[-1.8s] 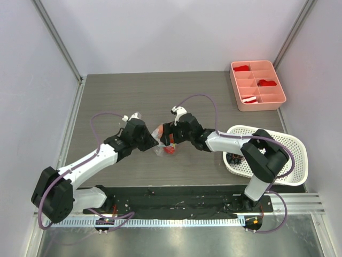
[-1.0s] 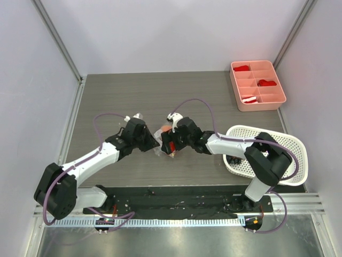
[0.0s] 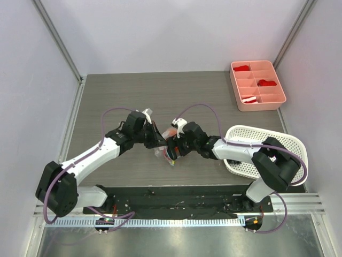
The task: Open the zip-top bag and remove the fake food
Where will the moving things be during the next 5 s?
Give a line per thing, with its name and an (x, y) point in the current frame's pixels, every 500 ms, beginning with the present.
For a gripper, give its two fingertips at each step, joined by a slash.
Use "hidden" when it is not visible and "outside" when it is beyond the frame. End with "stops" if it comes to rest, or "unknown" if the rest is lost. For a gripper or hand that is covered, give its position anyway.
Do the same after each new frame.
red toy pepper: (173, 150) (172, 151) (169, 151) (171, 146) (178, 144) (196, 131) hidden (242, 140) (245, 141) stops
robot's left gripper: (167, 143)/(167, 143) (168, 144)/(168, 144) (168, 144)/(168, 144) (168, 144)/(168, 144) (167, 142)/(167, 142) (168, 141)/(168, 141) (169, 140)/(169, 140) (170, 141)/(170, 141) (170, 140)/(170, 140) (169, 138)/(170, 138) (165, 134)/(165, 134)
robot's right gripper: (167, 155)/(178, 148) (165, 157)/(178, 149) (162, 157)/(174, 148) (165, 152)/(176, 145) (176, 150)/(188, 143) (190, 137)/(204, 133) (239, 133)/(253, 142) (236, 139)/(252, 149) (192, 138)/(205, 137) (173, 138)/(178, 137) (167, 132)/(178, 130)

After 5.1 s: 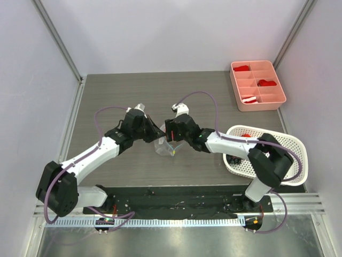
clear zip-top bag with blue seal: (168, 141) (164, 140) (165, 140) (174, 141) (168, 144) (162, 144) (161, 143) (175, 147) (175, 150) (172, 150) (170, 148)
orange toy peach: (170, 133) (163, 131) (164, 131) (177, 135) (167, 135) (160, 135) (159, 135) (177, 141) (177, 143) (174, 143) (171, 141)
robot's left gripper: (165, 134)/(165, 134) (161, 135)/(161, 135) (160, 132)/(160, 132) (177, 132)/(177, 132) (166, 144)/(166, 144) (155, 144)/(155, 144) (162, 139)/(162, 139) (180, 138)/(180, 138) (169, 152)/(169, 152) (168, 149)/(168, 149) (167, 150)/(167, 150)
robot's right gripper: (166, 134)/(178, 130) (162, 135)/(177, 129) (159, 134)/(174, 127) (174, 134)/(190, 128) (167, 143)/(182, 136) (158, 140)/(170, 133) (164, 140)/(173, 136) (178, 140)/(189, 135) (175, 148)/(187, 142) (175, 147)/(187, 141) (165, 145)/(180, 138)

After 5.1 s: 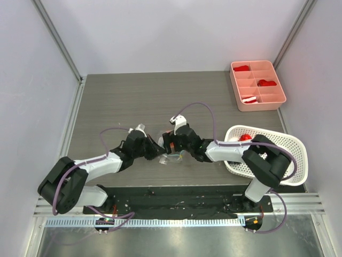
clear zip-top bag with blue seal: (170, 148) (166, 145) (163, 143) (164, 144) (167, 146) (173, 150) (174, 151) (173, 150) (184, 151) (179, 155) (175, 153)
orange toy peach: (170, 140) (165, 136) (163, 134) (164, 136) (169, 139) (177, 142) (178, 141) (174, 140) (186, 142) (184, 143) (179, 141)
robot's left gripper: (166, 151)/(166, 151) (162, 150)/(162, 150) (158, 147)/(159, 147) (158, 144)/(158, 144) (166, 138)/(166, 138) (181, 143)/(181, 143) (174, 147)/(174, 147) (175, 144)/(175, 144) (193, 141)/(193, 141) (188, 150)/(188, 150) (166, 136)/(173, 133)
robot's right gripper: (165, 145)/(179, 138) (162, 144)/(174, 138) (163, 143)/(169, 140) (169, 139)/(172, 137) (167, 139)/(174, 136) (179, 145)/(191, 139) (174, 148)/(186, 142) (171, 145)/(184, 139) (187, 139)/(203, 134) (185, 149)/(200, 143) (178, 148)/(193, 141)

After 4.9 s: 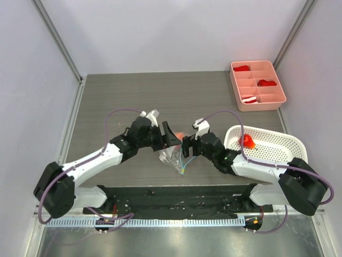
clear zip-top bag with blue seal: (175, 153) (173, 153) (174, 153) (174, 154) (174, 152) (166, 139) (172, 137) stops
orange toy peach: (180, 140) (175, 141) (179, 143) (181, 147) (182, 144) (181, 141) (204, 130) (247, 131) (257, 146) (254, 151) hidden
robot's left gripper: (170, 145)/(181, 141) (172, 133)/(173, 132) (172, 139)/(173, 138) (173, 142)/(174, 142) (166, 141)/(172, 138) (159, 135)/(167, 132) (159, 140)/(168, 138) (170, 146)/(179, 145) (167, 142)/(176, 141) (166, 142)/(176, 141) (160, 139)/(172, 138)
robot's right gripper: (180, 147)/(195, 140) (177, 150)/(191, 143) (174, 150)/(188, 143) (173, 148)/(187, 141) (173, 145)/(187, 139) (173, 144)/(188, 138) (195, 129)/(212, 128) (243, 126)/(256, 139) (256, 142)/(266, 156) (258, 141)/(270, 158) (220, 124)/(238, 131)

